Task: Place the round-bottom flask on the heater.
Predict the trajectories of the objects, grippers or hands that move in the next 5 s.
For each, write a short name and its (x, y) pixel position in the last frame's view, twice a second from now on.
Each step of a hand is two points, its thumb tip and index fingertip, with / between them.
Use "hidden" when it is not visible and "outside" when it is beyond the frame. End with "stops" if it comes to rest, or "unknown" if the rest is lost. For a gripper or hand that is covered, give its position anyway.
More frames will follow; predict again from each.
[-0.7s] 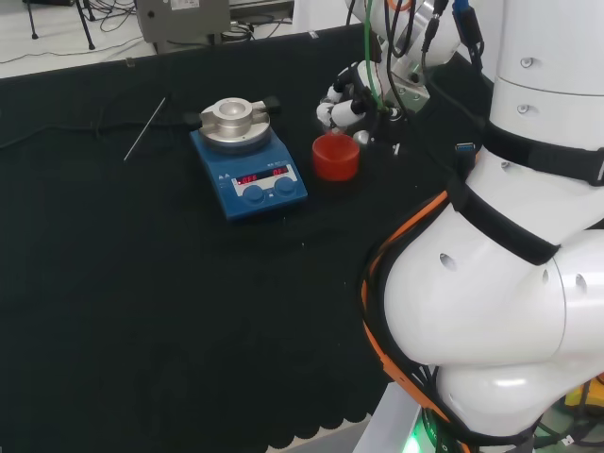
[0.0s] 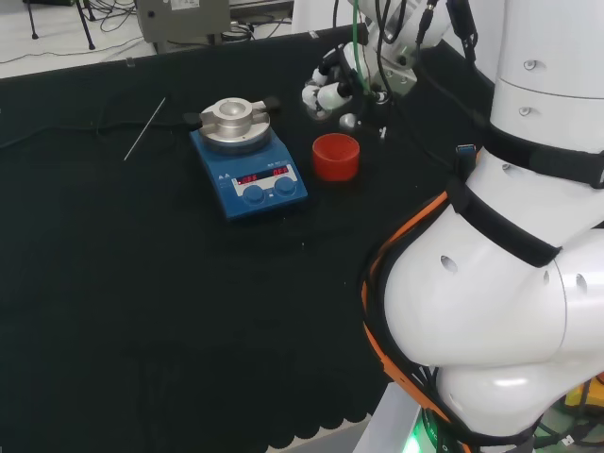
clear glass round-bottom flask: (317, 106) (289, 94) (262, 86) (242, 91) (227, 96) (226, 101) (227, 103) (228, 102) stops
five-fingered robot hand: (310, 98)/(311, 90) (280, 85)/(282, 76) (253, 75)/(255, 66) (234, 79)/(236, 70) (219, 84)/(221, 76) (218, 92)/(219, 83) (218, 97)/(220, 88) (222, 96)/(225, 85) (229, 93)/(234, 79) (230, 88)/(238, 70) (229, 82)/(240, 61)

